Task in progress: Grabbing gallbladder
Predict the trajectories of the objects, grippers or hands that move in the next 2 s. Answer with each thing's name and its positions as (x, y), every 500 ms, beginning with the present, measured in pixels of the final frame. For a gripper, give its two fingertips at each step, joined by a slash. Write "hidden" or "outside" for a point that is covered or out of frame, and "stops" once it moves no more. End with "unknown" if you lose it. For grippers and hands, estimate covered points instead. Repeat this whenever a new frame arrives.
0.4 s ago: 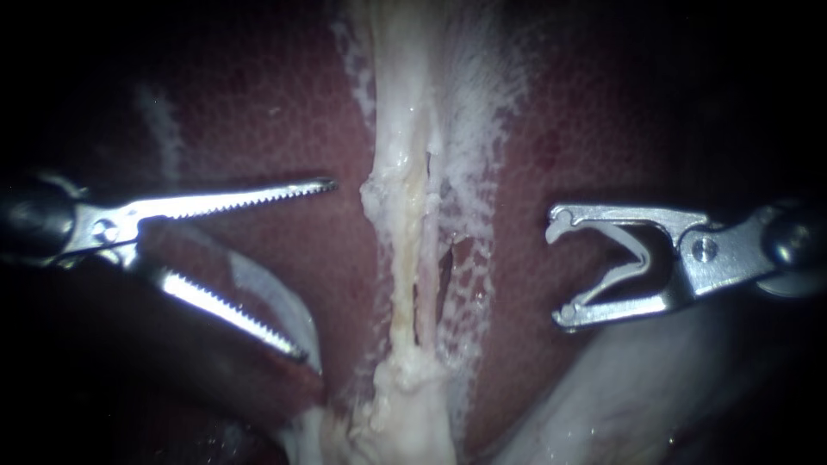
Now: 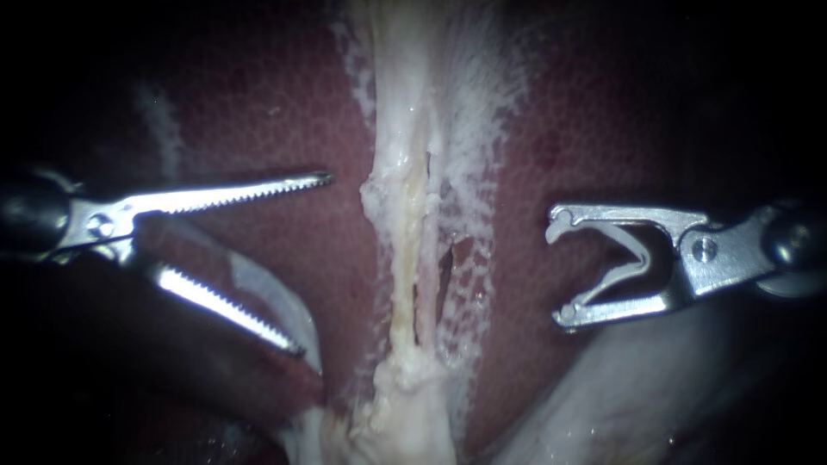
left gripper: (332, 178)/(304, 353) (328, 152)/(322, 320) (377, 159)/(382, 307) (393, 178)/(395, 258) (408, 196)/(408, 209)

